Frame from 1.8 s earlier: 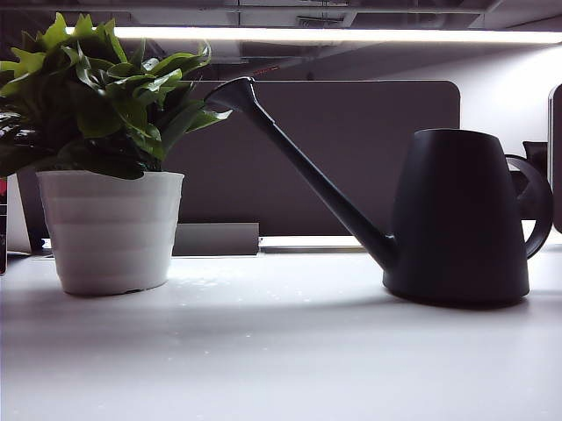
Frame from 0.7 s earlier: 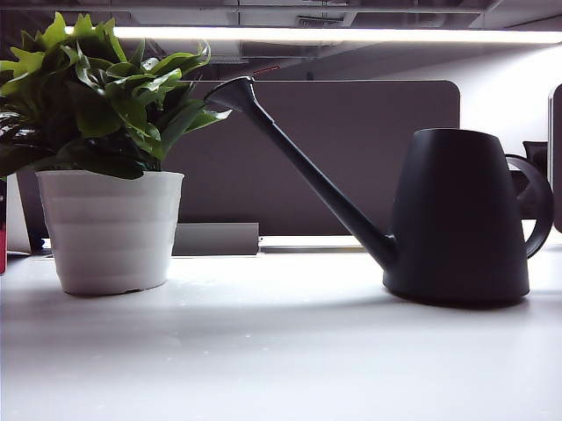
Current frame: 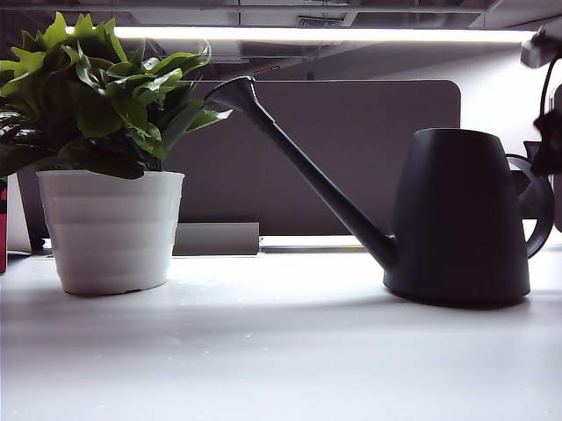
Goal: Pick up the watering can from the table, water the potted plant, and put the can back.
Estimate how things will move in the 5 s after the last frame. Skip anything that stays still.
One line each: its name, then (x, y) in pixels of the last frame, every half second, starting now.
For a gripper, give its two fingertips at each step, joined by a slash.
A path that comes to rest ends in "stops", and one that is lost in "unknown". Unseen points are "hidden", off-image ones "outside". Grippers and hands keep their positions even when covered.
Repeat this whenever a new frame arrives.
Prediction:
black watering can: (441, 210) (438, 209) (443, 208) (450, 205) (450, 173) (429, 22) (379, 20) (341, 57) (323, 66) stops
robot's left gripper: outside outside (203, 7)/(203, 7) (223, 25)/(223, 25) (204, 19)/(204, 19) outside outside outside outside outside outside
robot's right gripper: (524, 168)/outside (505, 211)/(556, 178) (502, 186)/(543, 161) (519, 184)/(524, 181) (512, 151)/(517, 148) outside outside outside outside outside outside

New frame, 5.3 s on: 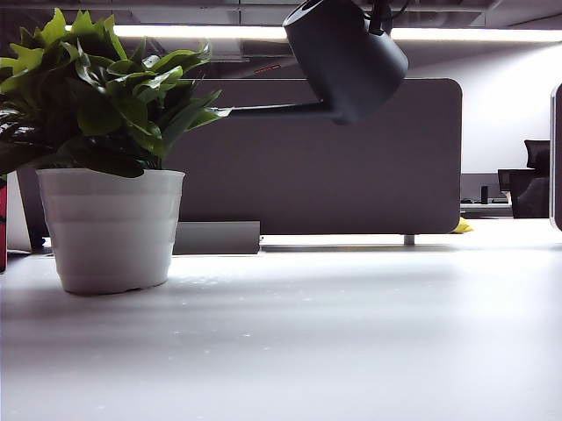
black watering can: (323, 67) (317, 62) hidden hidden (422, 29) (431, 114) (420, 158) (422, 195) (419, 205) (415, 207) (413, 210)
robot's right gripper: outside outside outside outside (510, 21)/(516, 20) (508, 100)/(514, 98) (492, 149)/(497, 147) (491, 161)/(496, 159) (487, 183)/(492, 181) (471, 185)/(504, 175) (535, 138)/(557, 134)

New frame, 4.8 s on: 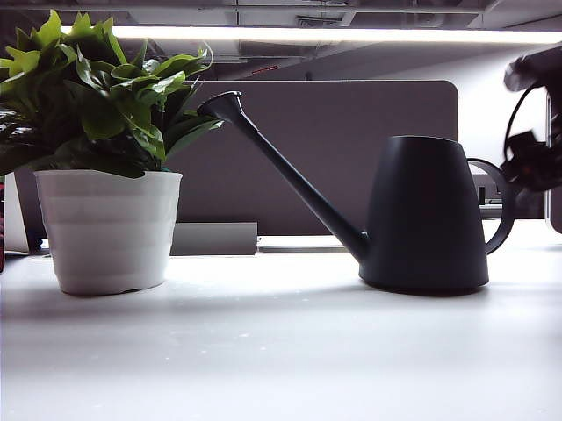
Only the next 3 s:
robot's left gripper: outside outside outside (54, 56)/(54, 56) (62, 126)/(62, 126) outside outside
robot's right gripper: (491, 180)/(531, 168) outside outside outside outside outside outside

